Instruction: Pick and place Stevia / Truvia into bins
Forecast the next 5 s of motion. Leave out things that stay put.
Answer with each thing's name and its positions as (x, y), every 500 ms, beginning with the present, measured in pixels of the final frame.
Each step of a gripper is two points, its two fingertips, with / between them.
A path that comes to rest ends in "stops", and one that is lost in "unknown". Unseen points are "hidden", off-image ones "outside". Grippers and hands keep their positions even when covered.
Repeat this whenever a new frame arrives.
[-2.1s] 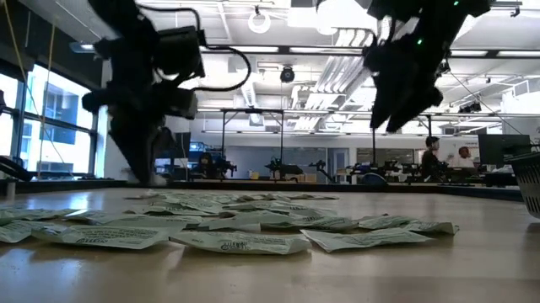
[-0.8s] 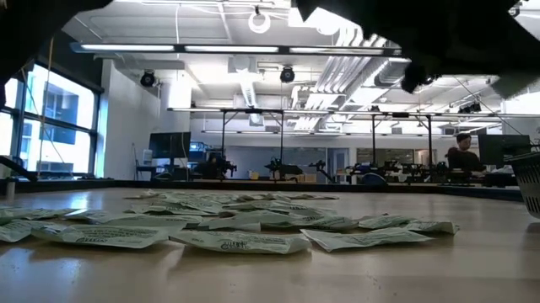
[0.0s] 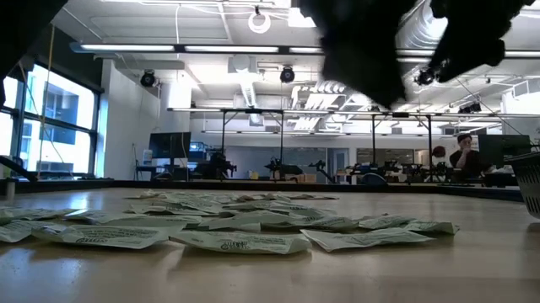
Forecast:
green sweetener packet: (142, 197) (142, 197) (141, 197) (140, 197) (148, 193) (258, 98) (465, 64) hidden hidden hidden hidden
robot's left gripper: (381, 115)/(395, 107) (255, 123)/(261, 125) (146, 154)/(161, 156) (138, 190)/(153, 191) (145, 199)/(145, 199) (261, 89)/(261, 89) (475, 52)/(477, 50) (538, 122)/outside (374, 119)/(394, 109) (293, 99)/(302, 97) (388, 9)/outside
robot's right gripper: (432, 69)/(440, 84) (460, 85)/(462, 96) (451, 83)/(455, 93) (445, 81)/(452, 93) (442, 81)/(451, 92) (416, 32)/(426, 50) outside/(424, 15) outside/(426, 18) (456, 33)/(464, 49) outside outside

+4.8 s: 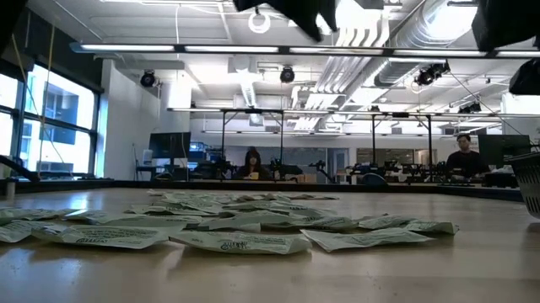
green sweetener packet: (165, 194) (165, 194) (165, 194) (165, 194) (165, 194) (165, 194) (165, 194) (165, 194) (187, 175) (242, 127) (296, 80)
black plastic basket: (533, 185) (533, 185) (529, 186) (516, 188) (505, 188) (495, 187) (486, 187) stops
robot's left gripper: (322, 40)/(338, 30) (383, 28)/(404, 5) (283, 64)/(292, 46) (244, 80)/(252, 68) (233, 89)/(240, 80) (232, 90)/(240, 80) (192, 139)/(201, 138) (170, 164)/(175, 163) (159, 192)/(162, 196) (162, 195)/(162, 195) (300, 87)/(300, 87)
robot's right gripper: outside outside/(525, 158) (519, 157)/(507, 165) (428, 143)/(429, 147) (517, 150)/(499, 161) (451, 186)/(446, 186) (427, 85)/(426, 101) (402, 96)/(403, 107) (374, 98)/(381, 109) (353, 89)/(363, 103) (352, 47)/(363, 62)

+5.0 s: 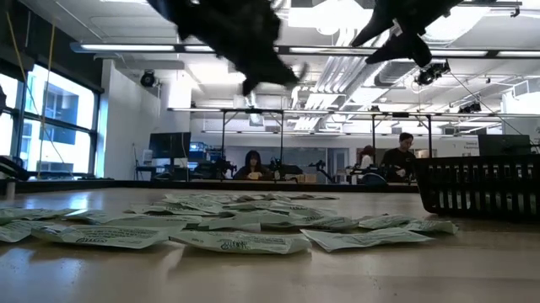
green sweetener packet: (296, 80) (402, 93) hidden hidden hidden hidden hidden hidden hidden hidden hidden
green sweetener packet: (203, 195) (203, 195) (203, 195) (203, 195) (203, 195) (203, 195) (203, 194) (270, 152) (381, 82) (502, 110) hidden
robot's left gripper: (300, 87)/(300, 87) (423, 103)/(423, 102) (469, 130)/(474, 118) (306, 138)/(308, 133) (207, 167)/(208, 166) (213, 179)/(208, 181) (204, 196)/(201, 197) (233, 160)/(233, 160) (389, 79)/(389, 79) (499, 118)/(500, 118) (416, 140)/(439, 133)
robot's right gripper: (352, 47)/(363, 62) (365, 42)/(377, 57) (374, 53)/(387, 67) (383, 64)/(396, 76) (408, 95)/(419, 103) (397, 124)/(402, 129) (394, 123)/(398, 130) (395, 92)/(403, 103) (388, 35)/(402, 55) (395, 25)/(405, 47) (414, 18)/(421, 40)

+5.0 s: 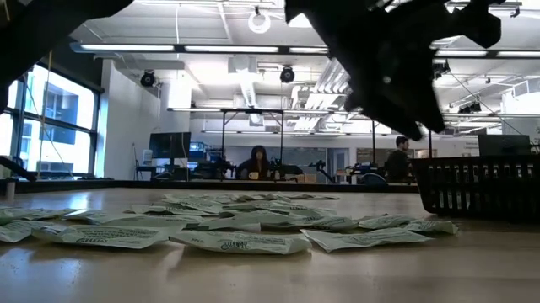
green sweetener packet: (320, 198) (320, 198) (320, 198) (335, 178) (350, 158) (458, 141) hidden hidden hidden hidden hidden
green sweetener packet: (293, 197) (293, 197) (293, 197) (293, 197) (293, 197) (293, 197) (293, 197) (293, 197) (322, 170) (360, 136) (397, 103)
robot's left gripper: (416, 140)/(439, 133) (310, 155)/(320, 153) (329, 176)/(335, 175) (323, 198)/(329, 200) (338, 179)/(340, 178) (480, 125)/(483, 123) (465, 138)/(478, 134) (309, 163)/(316, 164) (297, 194)/(310, 198) (296, 200)/(296, 200) (415, 102)/(415, 101)
robot's right gripper: (414, 18)/(421, 40) (420, 24)/(428, 44) (421, 32)/(431, 51) (417, 40)/(429, 58) (427, 27)/(436, 50) (436, 24)/(442, 47) (440, 17)/(444, 42) (439, 23)/(444, 46) (438, 24)/(444, 47) (437, 25)/(444, 48) (441, 27)/(448, 50)

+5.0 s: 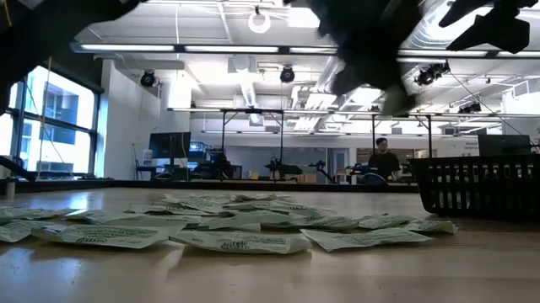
green sweetener packet: (271, 197) (271, 197) (271, 197) (271, 197) (271, 197) (288, 196) (321, 178) (455, 82) (474, 135) hidden hidden
robot's left gripper: (415, 102)/(415, 101) (511, 84)/(517, 81) (445, 98)/(468, 82) (299, 154)/(311, 153) (260, 196)/(276, 198) (285, 197)/(290, 198) (323, 177)/(324, 177) (472, 79)/(473, 78) (444, 143)/(460, 134) (303, 122)/(308, 120) (398, 126)/(398, 125)
robot's right gripper: (441, 27)/(448, 50) (441, 26)/(447, 49) (442, 26)/(448, 49) (443, 42)/(452, 62) (447, 49)/(457, 68) (448, 54)/(458, 72) (444, 51)/(454, 69) (444, 50)/(453, 68) (447, 47)/(455, 67) (493, 97)/(490, 109) (507, 124)/(507, 126)

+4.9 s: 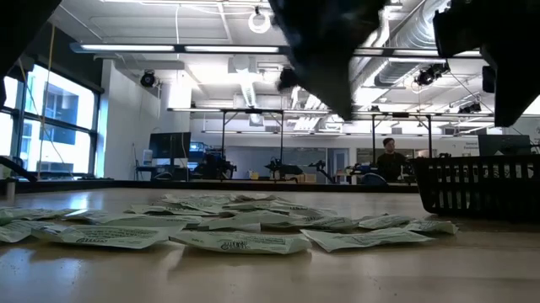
green sweetener packet: (181, 198) (181, 198) (181, 198) (181, 198) (181, 198) (181, 198) (181, 198) (250, 150) (335, 91) (410, 102) (465, 148)
robot's left gripper: (355, 123)/(356, 122) (333, 105)/(335, 102) (264, 46)/(269, 37) (244, 33)/(248, 25) (208, 81)/(213, 78) (183, 170)/(185, 169) (181, 203)/(181, 203) (183, 193)/(183, 193) (310, 77)/(310, 77) (445, 101)/(446, 100) (439, 157)/(452, 152)
robot's right gripper: (504, 123)/(504, 125) (523, 119)/(523, 120) (486, 182)/(486, 182) (464, 145)/(464, 145) (428, 102)/(429, 103) (400, 92)/(418, 107) (404, 97)/(423, 111) (400, 95)/(418, 107) (411, 34)/(425, 55) (423, 13)/(433, 38) (430, 22)/(438, 45)

